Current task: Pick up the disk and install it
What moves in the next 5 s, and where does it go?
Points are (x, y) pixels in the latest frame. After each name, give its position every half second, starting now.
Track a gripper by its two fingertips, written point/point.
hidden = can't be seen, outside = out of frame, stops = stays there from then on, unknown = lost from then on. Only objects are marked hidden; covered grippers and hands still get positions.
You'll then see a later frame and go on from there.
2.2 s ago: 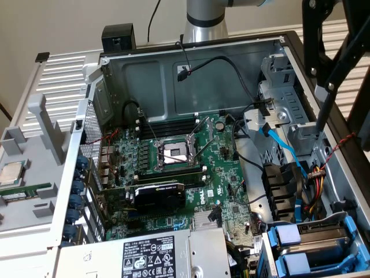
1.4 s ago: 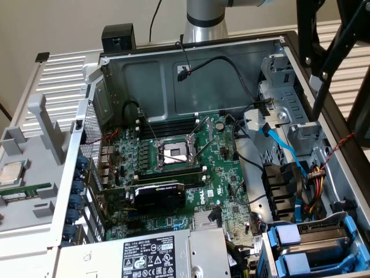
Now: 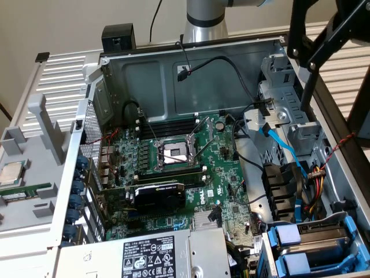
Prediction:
black two-finger gripper: (304, 111)/(367, 109) (304, 115)/(368, 112) (306, 121)/(369, 117) (307, 127)/(369, 122) (307, 131)/(369, 126) (307, 136)/(369, 130) (307, 141)/(369, 134) (307, 145)/(369, 137) (307, 151)/(369, 142) (307, 156)/(369, 147) (307, 162)/(369, 152)

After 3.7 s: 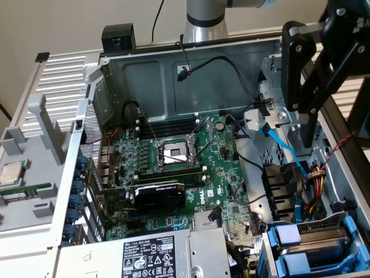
black two-finger gripper: (307, 147)/(369, 139) (307, 153)/(369, 144) (307, 159)/(369, 149) (307, 163)/(368, 153) (306, 169)/(366, 158) (304, 175)/(364, 163) (302, 173)/(360, 160) (300, 176)/(357, 162) (299, 181)/(354, 168) (297, 186)/(351, 173) (296, 191)/(348, 179)

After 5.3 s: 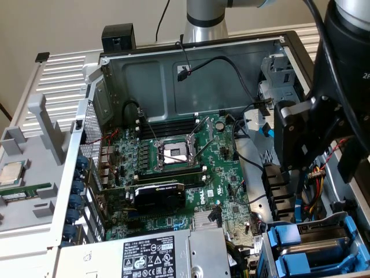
power connector with colored wires: (316, 174) (316, 174) (316, 174) (316, 174) (317, 174) (317, 174) (317, 173) (316, 172) (315, 169) (314, 167) (312, 165)
black two-finger gripper: (295, 194)/(346, 182) (296, 194)/(343, 183) (296, 195)/(341, 184) (297, 195)/(338, 185) (300, 195)/(335, 187) (306, 193)/(329, 189) (305, 193)/(329, 188) (305, 191)/(328, 187) (303, 189)/(327, 184) (302, 187)/(326, 182) (300, 185)/(324, 180)

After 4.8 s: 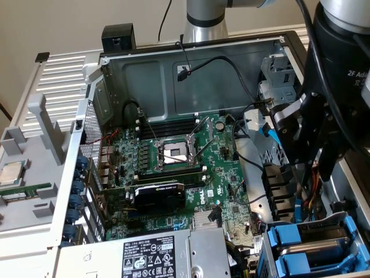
power connector with colored wires: (313, 165) (310, 166) (307, 166) (306, 166) (307, 163) (307, 161) (309, 157) (312, 154) stops
black two-finger gripper: (301, 185)/(325, 180) (299, 186)/(322, 181) (296, 186)/(320, 181) (295, 185)/(319, 181) (296, 183)/(319, 179) (296, 181)/(320, 178) (298, 177)/(322, 175) (300, 173)/(324, 172) (302, 171)/(326, 170) (301, 171)/(326, 171) (301, 173)/(325, 174)

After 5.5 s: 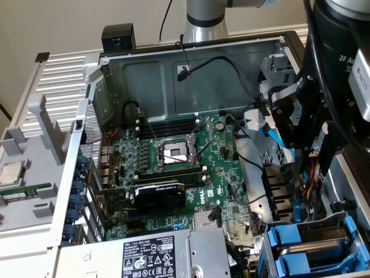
power connector with colored wires: (312, 155) (310, 154) (309, 154) (309, 152) (309, 147) (310, 142) (312, 138) (316, 135) (320, 132) (323, 131) (319, 132)
black two-finger gripper: (299, 173)/(324, 175) (298, 172)/(323, 175) (296, 171)/(321, 175) (295, 169)/(320, 172) (296, 164)/(321, 167) (296, 159)/(321, 162) (298, 155)/(322, 158) (302, 152)/(326, 155) (306, 149)/(330, 152) (308, 147)/(333, 150) (305, 148)/(329, 152)

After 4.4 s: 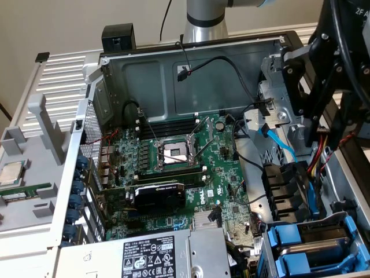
power connector with colored wires: (323, 130) (320, 132) (317, 133) (314, 134) (311, 135) (311, 137) (313, 138) (317, 141) (322, 143) (329, 147) (336, 151)
black two-finger gripper: (309, 147)/(334, 150) (305, 147)/(330, 151) (302, 148)/(327, 153) (299, 149)/(323, 154) (296, 150)/(320, 155) (296, 152)/(320, 157) (298, 154)/(323, 160) (302, 156)/(327, 162) (306, 158)/(333, 164) (314, 163)/(341, 168) (321, 168)/(349, 171)

